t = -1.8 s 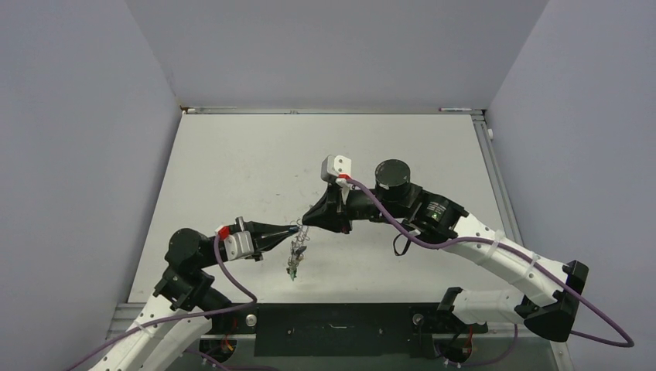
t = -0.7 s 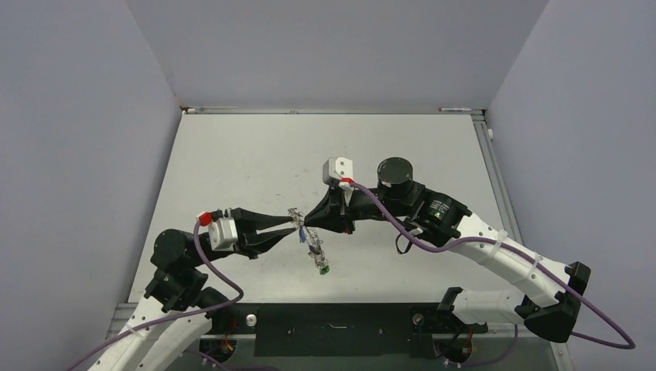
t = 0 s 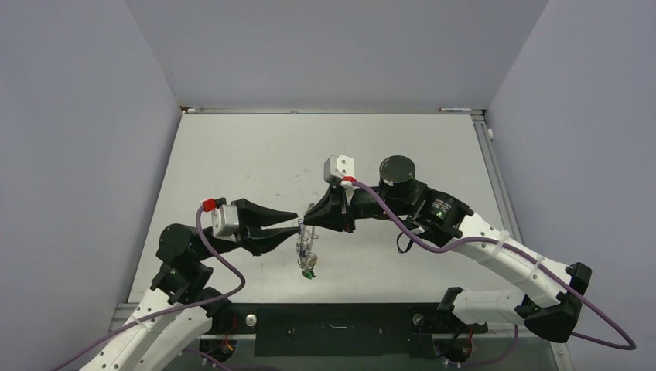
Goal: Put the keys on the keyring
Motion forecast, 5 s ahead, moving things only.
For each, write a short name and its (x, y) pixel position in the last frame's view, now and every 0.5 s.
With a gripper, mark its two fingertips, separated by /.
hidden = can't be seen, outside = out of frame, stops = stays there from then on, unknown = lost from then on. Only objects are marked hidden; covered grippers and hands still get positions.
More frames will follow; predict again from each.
robot's right gripper: (304, 220)/(304, 216) (304, 220)/(304, 216) (304, 219)/(304, 214) (307, 224)/(308, 201) (304, 227)/(305, 215) (302, 229)/(302, 219) (305, 231)/(305, 222) (304, 231)/(304, 227) (304, 226)/(304, 223) (305, 217)/(305, 213) (305, 218)/(305, 214)

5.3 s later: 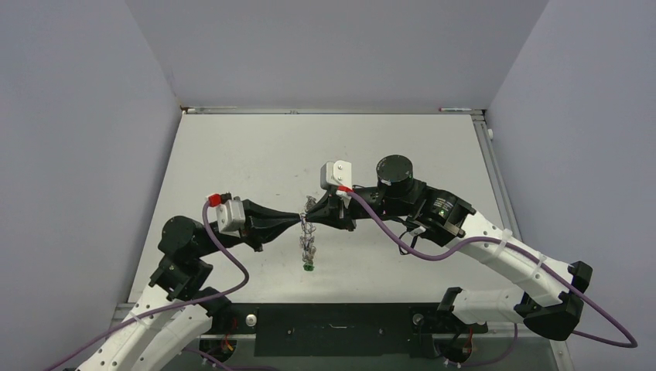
robot's left gripper: (299, 215)/(300, 218) (300, 214)/(301, 216) (301, 212)/(302, 214) (300, 215)/(300, 217) (292, 210)/(296, 221) (298, 211)/(300, 219) (304, 214)/(304, 217) (301, 216)/(302, 219) (302, 217)/(302, 219) (303, 216)/(304, 220) (292, 213)/(298, 232)

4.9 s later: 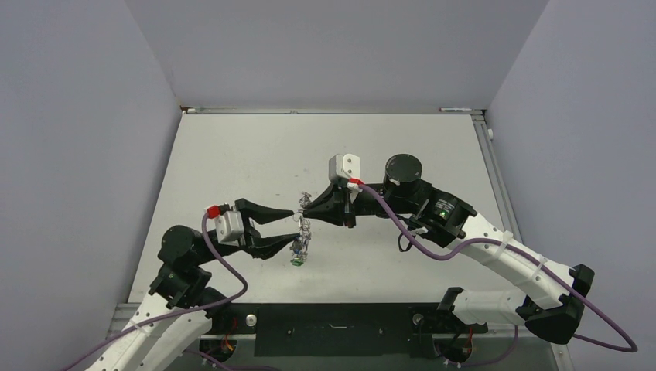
large metal keyring with keys: (303, 228) (308, 230) (310, 233) (305, 233) (309, 234) (309, 239) (310, 240) (311, 241) stops
blue-headed key: (301, 223) (303, 224) (303, 224) (303, 224) (304, 227) (304, 233) (306, 235) stops
robot's left gripper: (294, 212)/(300, 232) (291, 212)/(295, 225) (293, 207)/(297, 218) (300, 205)/(302, 213) (303, 211)/(304, 217) (304, 222)/(304, 225) (306, 221)/(307, 224) (306, 224)/(307, 226) stops
robot's right gripper: (303, 213)/(304, 209) (304, 214)/(304, 210) (304, 215)/(304, 212) (304, 216)/(304, 213) (305, 218)/(305, 214) (305, 226)/(304, 222) (309, 233)/(308, 221) (316, 227)/(316, 208) (307, 236)/(306, 223) stops

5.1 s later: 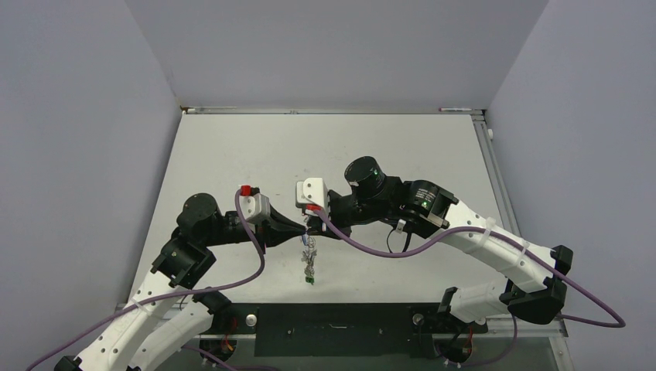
large metal keyring with keys: (309, 246) (310, 247) (308, 248) (313, 245) (317, 241) (316, 237) stops
blue-headed key: (304, 239) (304, 241) (304, 238) (310, 234) (312, 230) (310, 228) stops
robot's left gripper: (305, 228)/(306, 230) (305, 228)/(306, 231) (301, 223)/(303, 236) (293, 214)/(297, 231) (295, 208)/(298, 223) (302, 209)/(304, 220) (303, 212)/(304, 219) (306, 213)/(306, 216) (306, 212)/(306, 214) (303, 215)/(303, 217) (304, 219)/(305, 222)
robot's right gripper: (307, 233)/(307, 224) (306, 233)/(305, 227) (305, 232)/(304, 228) (310, 225)/(310, 221) (315, 219)/(316, 215) stops

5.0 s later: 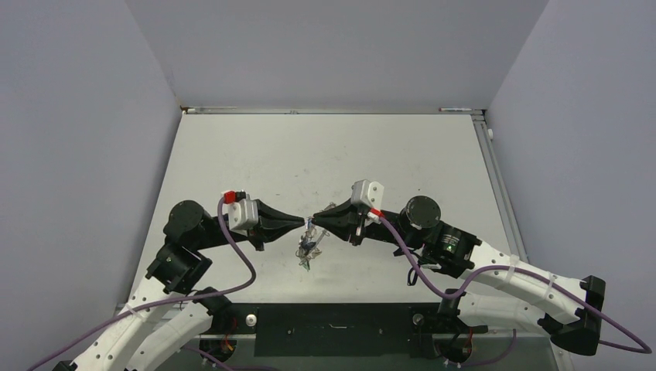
large metal keyring with keys: (315, 236) (313, 230) (313, 222) (311, 235) (310, 239) (309, 237) (309, 241) (310, 242) (307, 243) (306, 245) (306, 248)
blue-headed key: (310, 224) (309, 218) (308, 212) (304, 224) (304, 228) (305, 230) (305, 232) (306, 233) (304, 236) stops
robot's left gripper: (304, 220)/(305, 222) (308, 231)/(308, 233) (291, 217)/(294, 225) (289, 217)/(293, 231) (298, 213)/(301, 226) (300, 211)/(303, 225) (304, 213)/(306, 220) (306, 218)/(307, 221) (304, 226)/(304, 228) stops
robot's right gripper: (312, 218)/(313, 214) (312, 197)/(313, 194) (311, 200)/(312, 197) (307, 212)/(308, 208) (305, 217)/(305, 213) (305, 218)/(305, 214) (305, 219)/(305, 215) (305, 221)/(305, 217) (307, 219)/(309, 199) (308, 237)/(307, 224) (304, 234)/(303, 224)

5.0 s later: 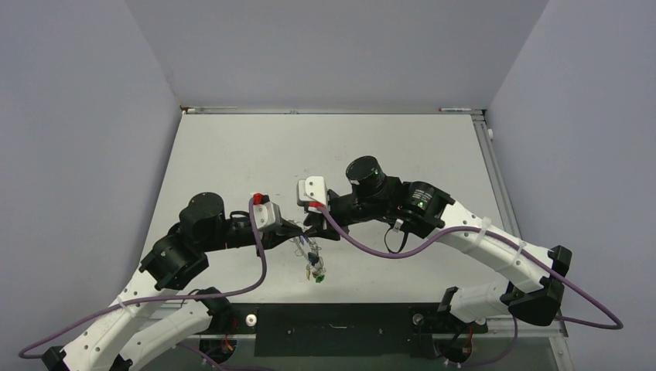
large metal keyring with keys: (306, 248) (306, 245) (306, 247) (303, 248) (301, 246) (304, 240) (307, 235) (310, 232) (311, 230) stops
blue-headed key: (301, 240) (301, 240) (301, 240) (300, 241) (298, 241) (301, 234) (303, 231) (306, 226) (306, 223) stops
robot's left gripper: (301, 229)/(302, 232) (301, 229)/(302, 232) (302, 230)/(302, 232) (300, 231)/(300, 233) (294, 225)/(297, 236) (293, 221)/(297, 234) (299, 216)/(303, 226) (298, 212)/(302, 220) (299, 208)/(303, 217) stops
robot's right gripper: (304, 234)/(304, 224) (303, 234)/(302, 225) (302, 233)/(302, 227) (301, 234)/(300, 230) (298, 232)/(298, 229) (301, 226)/(301, 222) (302, 225)/(302, 221) (306, 219)/(306, 216) (305, 212)/(306, 209) (307, 211)/(307, 208) (310, 210)/(311, 206)

